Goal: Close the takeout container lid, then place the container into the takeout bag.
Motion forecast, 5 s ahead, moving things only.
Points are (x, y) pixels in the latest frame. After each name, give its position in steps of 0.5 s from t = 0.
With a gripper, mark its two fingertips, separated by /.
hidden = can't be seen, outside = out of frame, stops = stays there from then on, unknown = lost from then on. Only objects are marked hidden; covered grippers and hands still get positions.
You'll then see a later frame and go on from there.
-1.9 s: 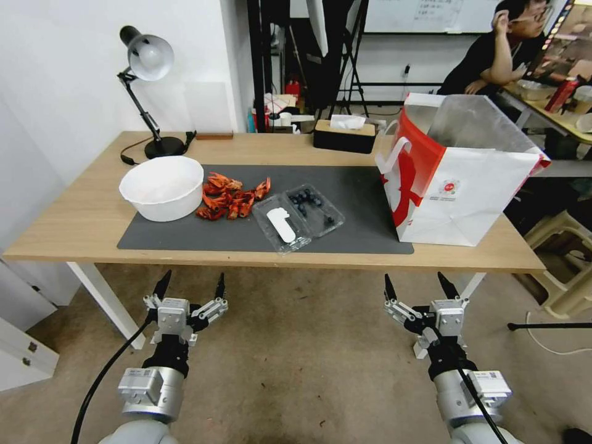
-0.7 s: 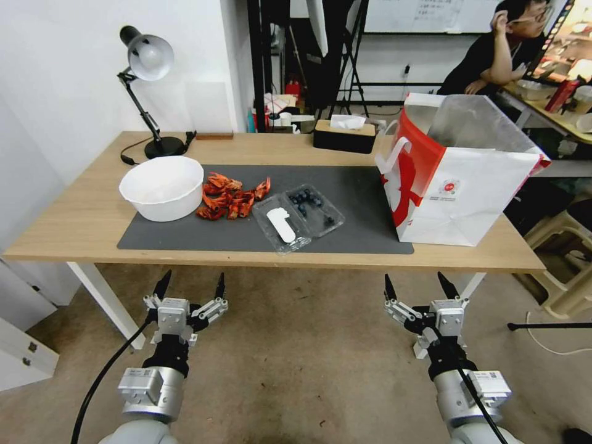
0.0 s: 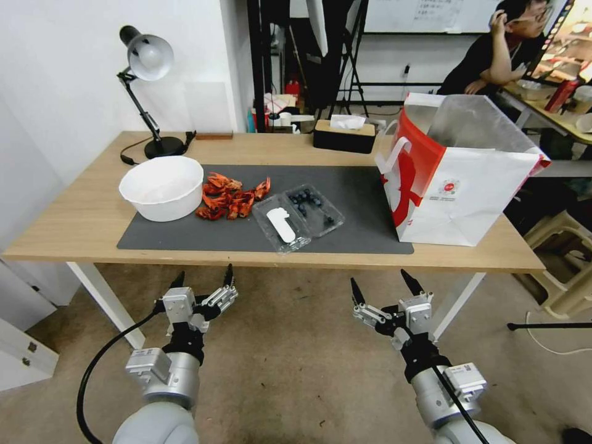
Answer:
robot's left gripper: (186, 273)/(231, 266) (192, 276)/(236, 271) (198, 278)/(242, 277) (190, 281)/(233, 279) (185, 283)/(228, 280) (180, 284)/(223, 280) stops
robot's right gripper: (400, 272)/(352, 281) (409, 268)/(360, 277) (402, 248)/(358, 255) (379, 212)/(343, 220) (373, 193)/(340, 205) (363, 183)/(337, 201) (356, 188)/(336, 213) (352, 192)/(335, 217) (348, 196)/(330, 221) (355, 200)/(336, 223) (354, 199)/(334, 222)

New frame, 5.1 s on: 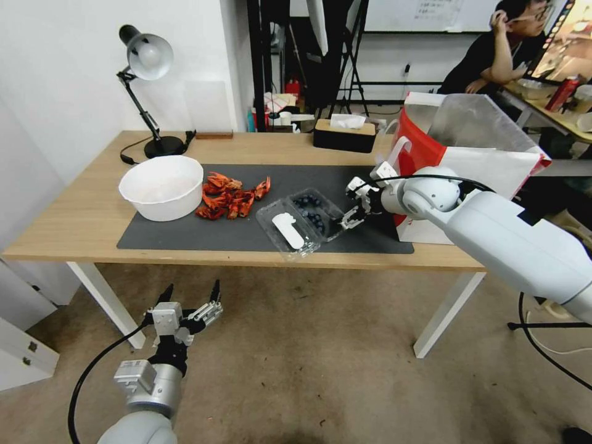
robot's left gripper: (175, 286)/(219, 282) (175, 285)/(219, 281) (177, 286)/(221, 282) (180, 287)/(223, 283) (181, 288)/(224, 284) (180, 288)/(223, 284) (179, 287)/(222, 283) (178, 287)/(222, 284) (180, 286)/(224, 283) (189, 287)/(232, 285) (215, 278)/(253, 268)
robot's right gripper: (353, 198)/(334, 222) (357, 201)/(337, 225) (358, 205)/(338, 229) (356, 206)/(336, 232) (355, 209)/(335, 234) (353, 209)/(332, 235) (353, 193)/(328, 215) (367, 197)/(333, 214) (430, 218)/(386, 227) (441, 281)/(397, 279) (426, 275)/(383, 276)

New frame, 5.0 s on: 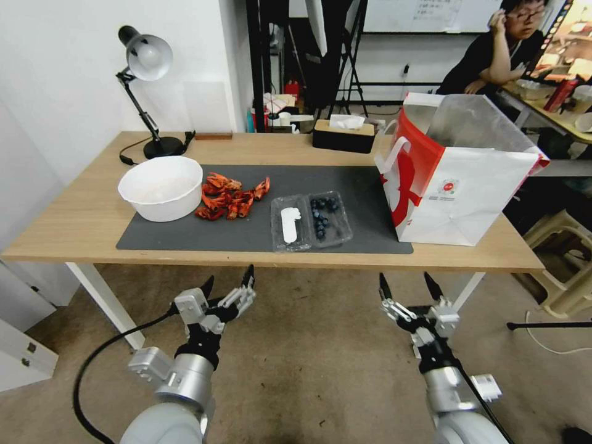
clear plastic blueberry container: (313, 221) (313, 221) (313, 221) (313, 221) (313, 221) (313, 221) (313, 221) (313, 220) (316, 217) (319, 214) (324, 212)
robot's left gripper: (215, 278)/(253, 268) (257, 263)/(279, 235) (288, 253)/(309, 225) (302, 252)/(324, 225) (307, 255)/(329, 229) (308, 254)/(330, 227) (304, 253)/(326, 226) (299, 251)/(320, 224) (299, 245)/(319, 219) (300, 230)/(322, 208) (305, 216)/(330, 199)
robot's right gripper: (426, 275)/(383, 276) (412, 274)/(369, 278) (409, 280)/(366, 286) (406, 287)/(364, 292) (403, 291)/(361, 297) (403, 292)/(361, 298) (403, 292)/(361, 298) (402, 293)/(360, 299) (400, 295)/(358, 302) stops

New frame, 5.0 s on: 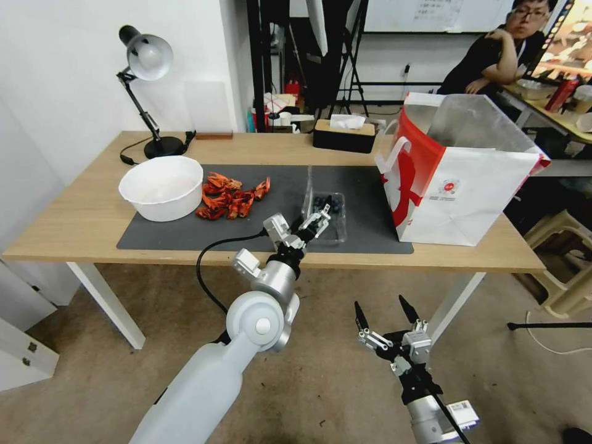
robot's left gripper: (305, 216)/(330, 199) (321, 211)/(348, 199) (339, 219)/(367, 207) (334, 229)/(352, 217) (338, 225)/(342, 223) (333, 225)/(333, 225) (331, 227)/(331, 227) (331, 229)/(331, 229) (329, 228)/(329, 228) (328, 226)/(328, 226) (314, 225)/(314, 225)
robot's right gripper: (398, 297)/(356, 303) (399, 298)/(357, 304) (396, 300)/(354, 307) (393, 298)/(351, 306) (408, 246)/(375, 246) (388, 212)/(365, 195) (366, 219)/(340, 201) (358, 220)/(328, 207) (347, 223)/(321, 212) (337, 224)/(328, 220) (334, 218)/(334, 218)

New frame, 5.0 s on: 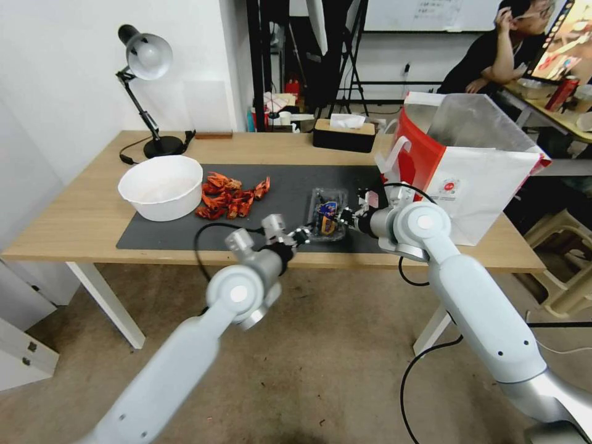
clear plastic blueberry container: (327, 215) (331, 214) (331, 209) (327, 152) (437, 75) (488, 65) (460, 128) hidden hidden hidden hidden
robot's left gripper: (314, 225)/(314, 225) (262, 239)/(262, 239) (221, 254)/(241, 255) (198, 275)/(237, 275) (197, 278)/(235, 277) (199, 276)/(237, 276) (201, 280)/(240, 280) (201, 277)/(239, 277) stops
robot's right gripper: (334, 218)/(334, 218) (338, 215)/(338, 215) (339, 212)/(339, 212) (333, 161)/(333, 161) (430, 70)/(430, 70) (505, 74)/(505, 74) (495, 115)/(484, 107) (499, 93)/(468, 74) (436, 120)/(395, 127) (436, 215)/(392, 225) (451, 262)/(406, 261)

